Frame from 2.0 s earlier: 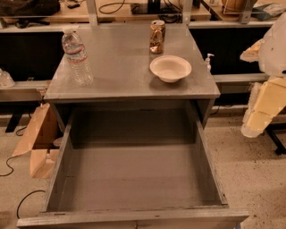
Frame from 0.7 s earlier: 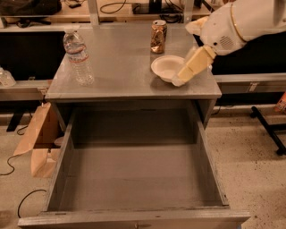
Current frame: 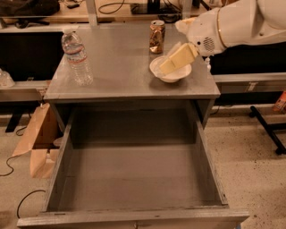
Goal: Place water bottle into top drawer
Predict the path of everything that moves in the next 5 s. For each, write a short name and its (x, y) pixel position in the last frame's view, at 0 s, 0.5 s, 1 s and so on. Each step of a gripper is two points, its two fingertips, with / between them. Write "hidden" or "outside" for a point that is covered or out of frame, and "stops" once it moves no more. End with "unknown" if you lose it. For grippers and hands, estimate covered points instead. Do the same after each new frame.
clear plastic water bottle: (77, 57) (77, 57) (77, 57) (77, 57) (77, 57) (77, 57) (77, 57) (76, 56) (78, 57) (78, 57) (80, 49)
robot gripper with yellow fingers: (156, 73)/(177, 25) (138, 72)/(157, 22) (111, 67)/(130, 19) (91, 65)/(114, 25) (70, 66)/(98, 33) (63, 62)/(86, 36) (56, 58)/(75, 38) (58, 55)/(71, 42) (63, 55)/(75, 43) (63, 55)/(75, 43) (64, 48)/(76, 35)

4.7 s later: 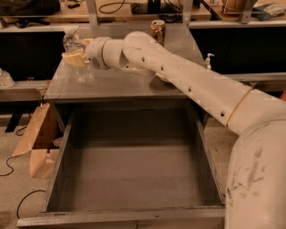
clear plastic water bottle: (78, 57) (80, 45) (85, 39) (90, 45) (91, 73) (100, 87) (103, 107) (102, 129) (104, 148) (104, 157) (103, 158)
robot gripper with yellow fingers: (63, 55)/(75, 43) (64, 45)/(76, 31) (68, 39)/(80, 27) (71, 44)/(85, 33) (72, 72)/(87, 58) (82, 87)/(96, 72) (86, 109)/(99, 92) (87, 132)/(99, 114) (90, 152)/(101, 133) (90, 160)/(101, 143) (90, 161)/(100, 143)

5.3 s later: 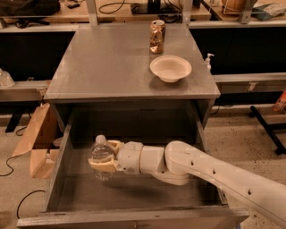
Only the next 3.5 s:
robot gripper with yellow fingers: (89, 161)/(100, 143) (86, 166)/(102, 139) (87, 184)/(110, 130) (91, 177)/(113, 125) (104, 158)/(121, 111) (136, 130)/(146, 85) (164, 100)/(174, 50) (181, 85)/(187, 29)

